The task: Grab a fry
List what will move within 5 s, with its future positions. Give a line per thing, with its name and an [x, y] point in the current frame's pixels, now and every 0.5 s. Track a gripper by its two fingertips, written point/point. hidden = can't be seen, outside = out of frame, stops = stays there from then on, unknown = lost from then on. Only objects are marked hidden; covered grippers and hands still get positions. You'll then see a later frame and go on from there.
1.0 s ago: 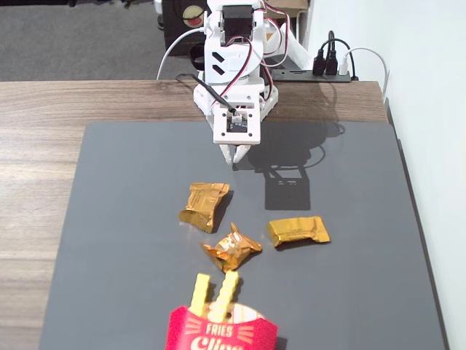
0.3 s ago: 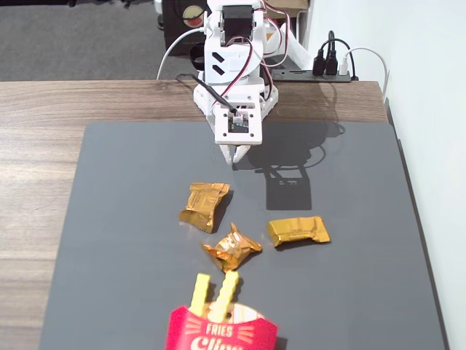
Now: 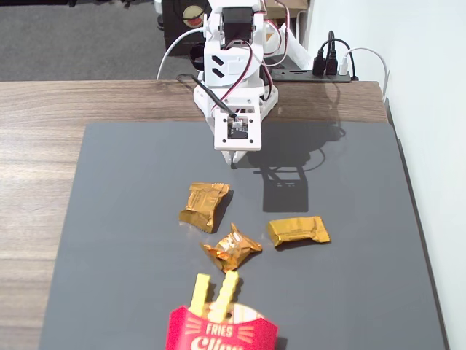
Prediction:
yellow crinkle fry: [220, 309] [220, 309] [220, 309] [220, 309] [220, 309] [220, 309] [220, 308] [226, 293] [231, 252] [227, 201] [224, 160]
crumpled orange foil candy: [232, 249] [232, 249] [232, 249] [232, 249] [232, 249] [232, 249] [232, 249] [232, 243] [231, 234] stops
gripper: [231, 162]/[231, 162] [230, 148]/[230, 148] [226, 170]/[226, 170] [224, 220]/[229, 221] [217, 265]/[245, 271] [218, 285]/[246, 292] [222, 293]/[228, 295] [228, 274]/[234, 275] [232, 224]/[238, 225] [222, 168]/[229, 168] [220, 126]/[226, 126]

